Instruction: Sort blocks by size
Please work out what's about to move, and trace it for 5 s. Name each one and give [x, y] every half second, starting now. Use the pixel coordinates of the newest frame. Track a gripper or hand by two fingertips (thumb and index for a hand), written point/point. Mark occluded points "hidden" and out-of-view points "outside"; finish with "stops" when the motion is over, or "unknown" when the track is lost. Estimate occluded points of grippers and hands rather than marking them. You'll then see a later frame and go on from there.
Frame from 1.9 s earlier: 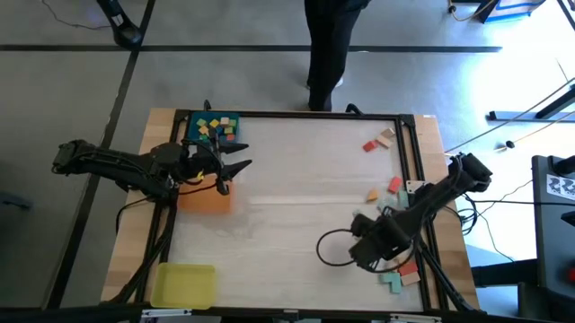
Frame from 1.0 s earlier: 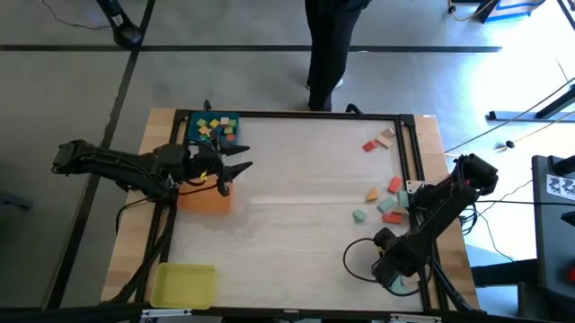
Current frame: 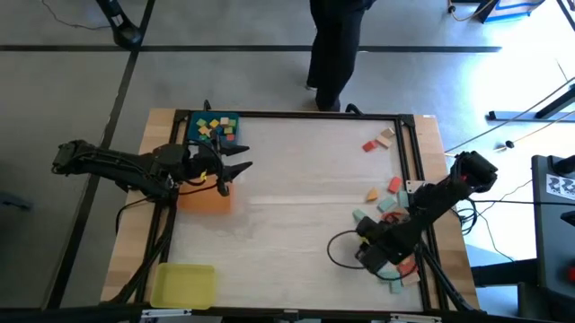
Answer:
tan wooden cube: hidden hidden hidden hidden hidden hidden [258, 141] [231, 123] [224, 115] [223, 123] [222, 131]
human hand: outside outside outside outside outside outside outside outside [227, 303]/[237, 296] [233, 301]/[243, 292] [238, 300]/[249, 289]
robot's right gripper: [364, 243]/[374, 233] [351, 243]/[360, 233] [354, 244]/[364, 235] [355, 242]/[363, 235] [344, 224]/[349, 218] [290, 174]/[293, 168] [255, 146]/[257, 140] [227, 126]/[230, 121] [223, 112]/[228, 107] [224, 113]/[230, 105] [226, 100]/[234, 91]

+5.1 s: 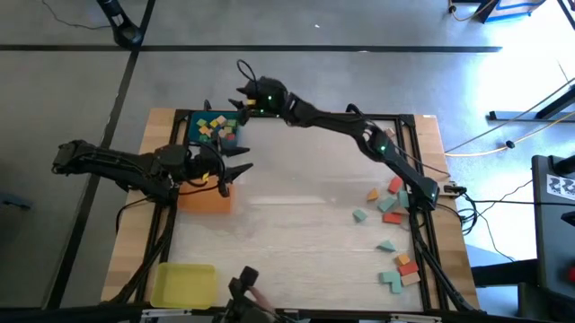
human hand: [239, 300]/[251, 288] [289, 320]/[300, 310] outside outside outside outside outside outside outside outside outside
robot's right gripper: [230, 97]/[237, 88] [266, 98]/[272, 84] [301, 132]/[306, 117] [325, 166]/[330, 150] [364, 193]/[372, 181] [374, 233]/[383, 223] [389, 260]/[400, 252] [397, 261]/[408, 252] [394, 266]/[404, 259] [397, 267]/[402, 262] [370, 244]/[375, 237]

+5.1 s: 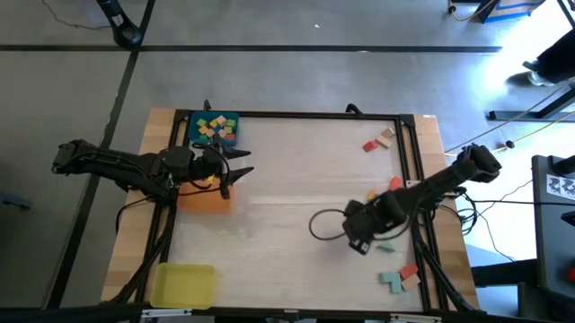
orange cube: hidden hidden [283, 163] [259, 144] [235, 124] hidden hidden hidden hidden [232, 131] [232, 131]
human hand: outside outside outside outside [233, 317]/[241, 310] [231, 313]/[240, 306] [229, 308]/[239, 301] [228, 302]/[237, 295] [239, 300]/[252, 291] [253, 301]/[270, 290] outside
robot's right gripper: [361, 234]/[365, 227] [324, 189]/[327, 182] [280, 167]/[283, 159] [253, 142]/[256, 135] [230, 125]/[233, 119] [220, 117]/[223, 111] [223, 111]/[227, 106] [221, 115]/[229, 104] [227, 108]/[236, 96] [245, 106]/[253, 92] [268, 111]/[275, 97]

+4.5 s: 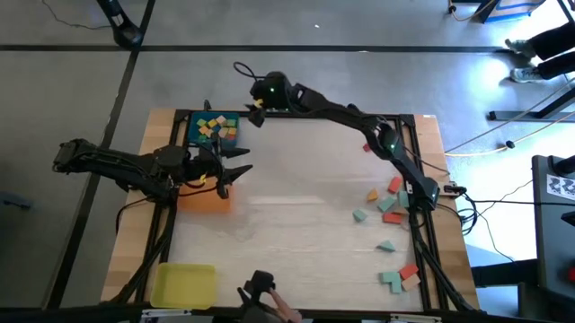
robot's right gripper: [245, 106]/[253, 92] [268, 111]/[275, 97] [306, 142]/[312, 128] [327, 187]/[331, 171] [356, 216]/[362, 201] [381, 236]/[391, 224] [381, 266]/[395, 260] [380, 282]/[395, 276] [382, 279]/[389, 276] [372, 276]/[377, 272] [323, 218]/[324, 211]

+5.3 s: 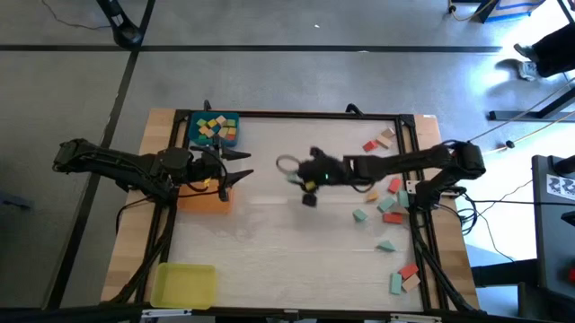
teal cube: [294, 178] [266, 152] [238, 127] [223, 108] [224, 113] [224, 127] stops
human hand: outside outside outside [226, 303]/[236, 297] [227, 300]/[237, 293] [234, 303]/[246, 295] [259, 313]/[270, 303] [289, 321]/[300, 316] outside outside outside
robot's left gripper: [251, 156]/[254, 169] [250, 148]/[253, 161] [247, 140]/[251, 153] [247, 140]/[250, 153] [247, 140]/[250, 153] [247, 140]/[250, 153] [247, 141]/[250, 155] stops
robot's right gripper: [293, 182]/[294, 175] [261, 150]/[263, 143] [234, 121]/[238, 115] [221, 111]/[225, 105] [222, 109]/[226, 103] [221, 110]/[228, 99] [245, 116]/[250, 102] [286, 128]/[290, 112] [313, 153]/[317, 136] [350, 161]/[358, 145] [379, 182]/[391, 172]

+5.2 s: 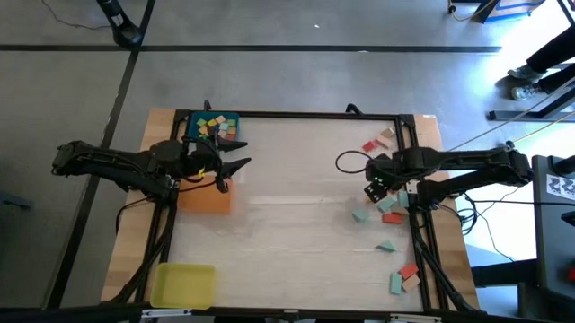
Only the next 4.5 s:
orange triangular block: hidden hidden hidden hidden hidden hidden hidden [332, 173] [289, 168] [245, 178]
robot's right gripper: [377, 191]/[389, 183] [372, 194]/[385, 188] [371, 190]/[386, 187] [368, 196]/[382, 194] [366, 198]/[379, 195] [369, 201]/[381, 196] [372, 198]/[377, 194] [325, 176]/[329, 170] [288, 173]/[290, 166] [242, 184]/[243, 176]

